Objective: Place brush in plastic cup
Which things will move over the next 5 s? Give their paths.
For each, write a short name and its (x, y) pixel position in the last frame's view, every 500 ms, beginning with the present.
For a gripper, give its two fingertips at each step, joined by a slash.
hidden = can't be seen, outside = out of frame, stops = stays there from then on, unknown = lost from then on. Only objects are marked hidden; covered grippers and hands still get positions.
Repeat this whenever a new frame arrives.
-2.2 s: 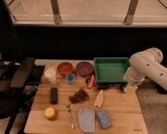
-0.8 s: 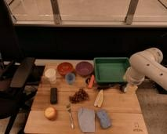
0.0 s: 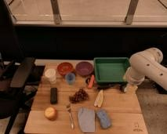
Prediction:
robot's right gripper: (128, 95)/(124, 80) (129, 93)/(121, 78) (122, 96)/(113, 82) (116, 96)/(107, 84) (114, 96)/(106, 84) (113, 96)/(105, 84) (110, 98)/(102, 86) (107, 97)/(100, 86) (106, 97)/(99, 86) (105, 96)/(99, 88) (103, 92)/(102, 91)

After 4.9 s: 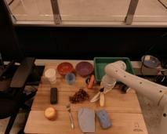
black brush: (116, 88) (116, 87) (117, 87) (113, 85) (110, 84) (105, 78) (98, 69) (85, 65) (72, 63) (69, 65) (69, 67)
wooden tongs: (99, 98) (99, 96) (99, 95) (101, 95) stops
robot's right gripper: (103, 93)/(102, 91) (104, 90)/(104, 89) (105, 89)/(105, 88) (104, 86)/(104, 85) (102, 82)/(102, 81) (101, 77)/(100, 76) (92, 65)/(91, 64) (80, 61)/(80, 60) (70, 59)/(69, 58) (66, 60)/(65, 58) (67, 62)/(66, 61)

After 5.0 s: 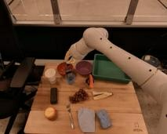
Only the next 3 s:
black brush: (69, 67) (71, 70) (70, 70) (71, 70) (72, 70) (75, 67) (77, 65)
blue plastic cup: (70, 78) (70, 78) (70, 78) (70, 78) (72, 78) (74, 79) (76, 79)
robot's right gripper: (67, 62)/(66, 61) (69, 64)/(68, 63) (72, 69)/(66, 61) stops

